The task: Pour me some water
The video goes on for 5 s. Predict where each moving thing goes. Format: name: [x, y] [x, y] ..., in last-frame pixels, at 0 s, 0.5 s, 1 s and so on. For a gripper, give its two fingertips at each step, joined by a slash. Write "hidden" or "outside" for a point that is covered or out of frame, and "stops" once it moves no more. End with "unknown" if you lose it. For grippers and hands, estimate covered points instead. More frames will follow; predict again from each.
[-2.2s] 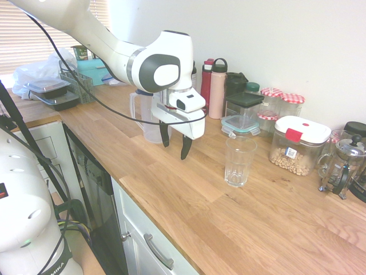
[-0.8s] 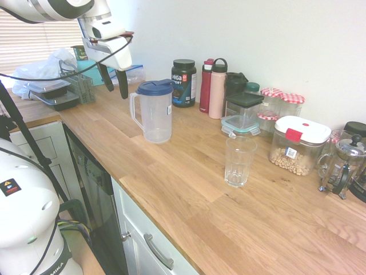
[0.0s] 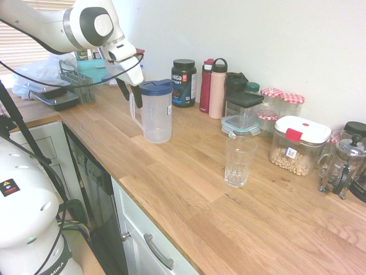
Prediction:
clear plastic pitcher with blue lid: [154, 111] [154, 111] [154, 111] [155, 106] [156, 101] [160, 100] [179, 120] [213, 158] [280, 166] [286, 161] [285, 155]
gripper: [140, 105]/[130, 98] [143, 111]/[134, 104] [141, 107]/[136, 104] [138, 104]/[137, 104] [139, 96]/[138, 96] [146, 88]/[144, 88] [168, 112]/[166, 111] [229, 152]/[226, 152] [305, 140]/[302, 141] [286, 127]/[284, 128] [285, 124]/[283, 124]

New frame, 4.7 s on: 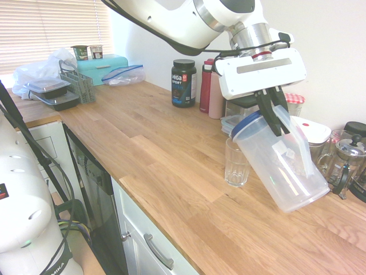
clear plastic pitcher with blue lid: [280, 158] [289, 153] [292, 151] [288, 149] [283, 148] [279, 147] [263, 143] [199, 109] [164, 91] [164, 98] [167, 103]
gripper: [282, 127]/[280, 128] [289, 120]/[287, 121] [289, 117]/[287, 118] [291, 117]/[289, 118] [294, 132]/[291, 132] [287, 140]/[285, 140] [264, 135]/[261, 134] [187, 96]/[185, 96] [145, 82]/[144, 81] [149, 90]/[148, 89] [152, 96]/[151, 95]

